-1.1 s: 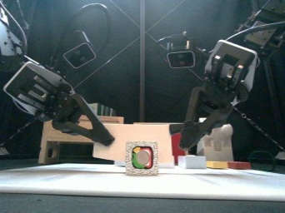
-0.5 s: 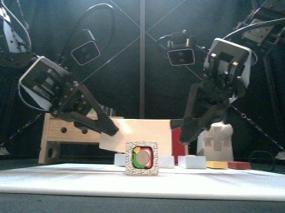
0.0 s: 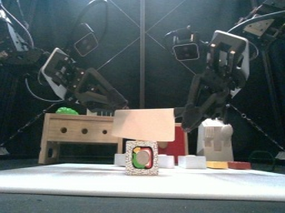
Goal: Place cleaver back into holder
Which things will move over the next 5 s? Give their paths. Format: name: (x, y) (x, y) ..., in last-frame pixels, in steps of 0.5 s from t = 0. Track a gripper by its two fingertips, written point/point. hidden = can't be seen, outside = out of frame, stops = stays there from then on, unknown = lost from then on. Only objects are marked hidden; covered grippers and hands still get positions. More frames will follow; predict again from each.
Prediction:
toy cleaver with black handle: (151, 124) (167, 100) (192, 79) (208, 73) (218, 85) (211, 90) (214, 95) (215, 99) (214, 102) (212, 104) (207, 107)
robot's left gripper: (128, 107)/(124, 99) (122, 107)/(122, 102) (122, 96)/(122, 90) (123, 95)/(122, 89) (122, 95)/(121, 90) (120, 97)/(119, 93) (120, 97)/(118, 93) (120, 99)/(117, 95) (118, 100)/(116, 96) stops
robot's right gripper: (184, 119)/(185, 124) (191, 91)/(194, 98) (208, 63)/(214, 68) (216, 53)/(222, 57) (224, 62)/(232, 65) (214, 69)/(221, 71) (216, 74)/(224, 75) (216, 78)/(223, 79) (215, 81)/(223, 82) (212, 82)/(220, 83) (208, 87)/(212, 87)

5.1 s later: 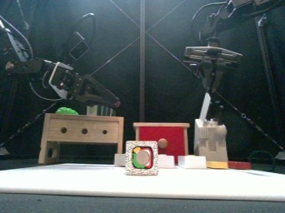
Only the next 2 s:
toy cleaver with black handle: (206, 107) (201, 106) (194, 106) (191, 118) (189, 128)
white knife block with utensils: (211, 141) (206, 141) (201, 141) stops
robot's right gripper: (206, 87)/(211, 88) (196, 84)/(208, 87) (188, 84)/(200, 87) (182, 85)/(198, 91) (180, 86)/(196, 93)

